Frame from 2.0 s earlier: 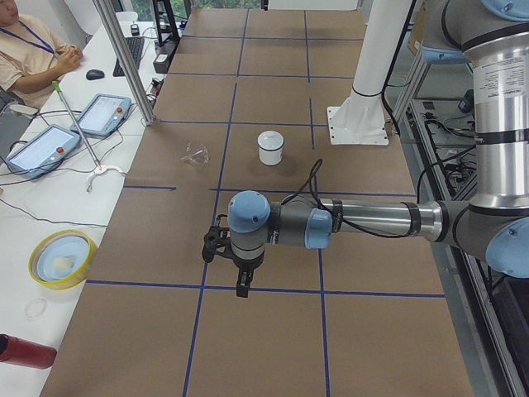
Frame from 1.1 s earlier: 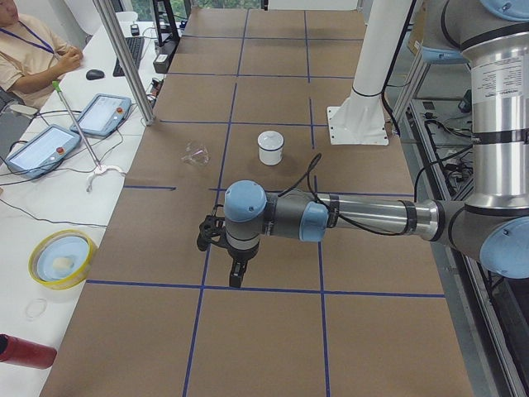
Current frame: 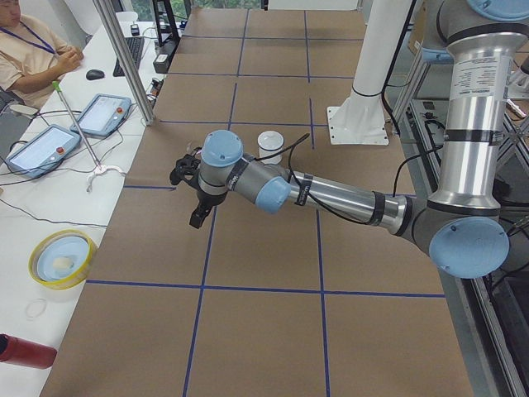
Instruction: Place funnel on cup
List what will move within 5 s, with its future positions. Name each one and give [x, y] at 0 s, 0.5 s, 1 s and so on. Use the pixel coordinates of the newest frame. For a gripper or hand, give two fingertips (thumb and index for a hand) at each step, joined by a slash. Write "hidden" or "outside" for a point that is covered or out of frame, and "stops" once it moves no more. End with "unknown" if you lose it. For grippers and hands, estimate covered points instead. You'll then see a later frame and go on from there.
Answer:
white round lid: [270, 140] [270, 140] [270, 140] [270, 140] [270, 140] [270, 140] [270, 136] [270, 134] [274, 151] [277, 169] [279, 177]
human hand on the left: [74, 49]/[82, 54] outside outside outside outside outside outside outside outside [64, 47]/[74, 52] [58, 46]/[67, 51]
human hand on the right: [71, 46]/[79, 55] outside outside outside outside outside outside outside outside [70, 43]/[75, 39] [64, 42]/[68, 40]
robot's left gripper: [204, 217]/[218, 195] [233, 177]/[239, 157] [255, 144]/[255, 127] [268, 140]/[267, 124] [272, 142]/[270, 126] [273, 142]/[271, 131] [273, 135]/[273, 129] [272, 131]/[272, 125] [276, 161]/[277, 154] [279, 175]/[280, 169] [281, 177]/[282, 170]

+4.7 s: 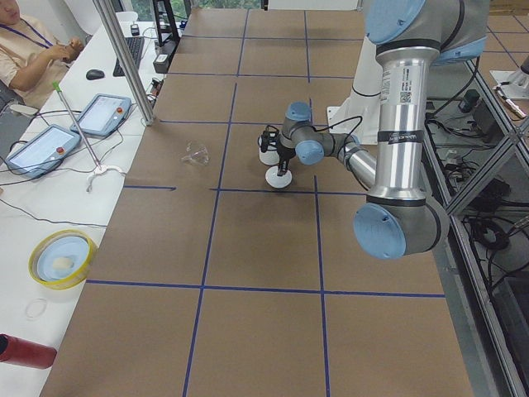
clear funnel: [196, 155] [196, 155] [196, 155] [196, 155] [196, 155] [196, 155] [196, 155] [196, 153] [196, 152] [208, 145] [228, 135]
human hand on the left: [64, 47]/[74, 52] [53, 45]/[60, 50] [41, 44]/[47, 49] [34, 43]/[39, 48] [31, 43]/[37, 47] [29, 44]/[35, 47] [30, 45]/[36, 48] [28, 44]/[35, 47] [26, 43]/[33, 45] stops
human hand on the right: [70, 43]/[75, 39] [58, 42]/[61, 42] [45, 41]/[47, 45] [38, 41]/[39, 47] [37, 42]/[37, 47] [36, 43]/[35, 48] [36, 44]/[36, 49] [35, 42]/[35, 48] [34, 40]/[33, 46] stops
robot's left gripper: [280, 176]/[281, 169] [281, 177]/[282, 171] [275, 168]/[277, 153] [249, 138]/[244, 118] [228, 136]/[217, 118] [216, 144]/[203, 127] [200, 149]/[186, 133] [197, 156]/[183, 141] [190, 151]/[187, 148] [188, 134]/[187, 132] [205, 112]/[204, 110]

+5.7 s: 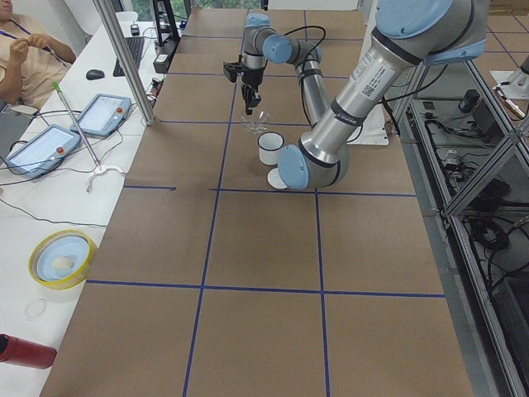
clear funnel: [255, 122] [264, 129] [268, 134] [270, 137] stops
human hand on the left: [22, 40]/[29, 42] [22, 39]/[29, 41] [22, 39]/[29, 41] [22, 39]/[29, 41] [18, 34]/[24, 33] [11, 26]/[16, 22] [4, 18]/[8, 11] [16, 29]/[22, 26] [28, 40]/[35, 41] stops
robot's left gripper: [246, 114]/[245, 113] [261, 126]/[260, 125] [263, 132]/[262, 131] [266, 134]/[265, 132] [269, 133]/[265, 127] [249, 131]/[251, 117] [216, 180]/[227, 161] [228, 264]/[237, 237] [252, 296]/[259, 266] [259, 301]/[264, 271] [252, 294]/[259, 264]

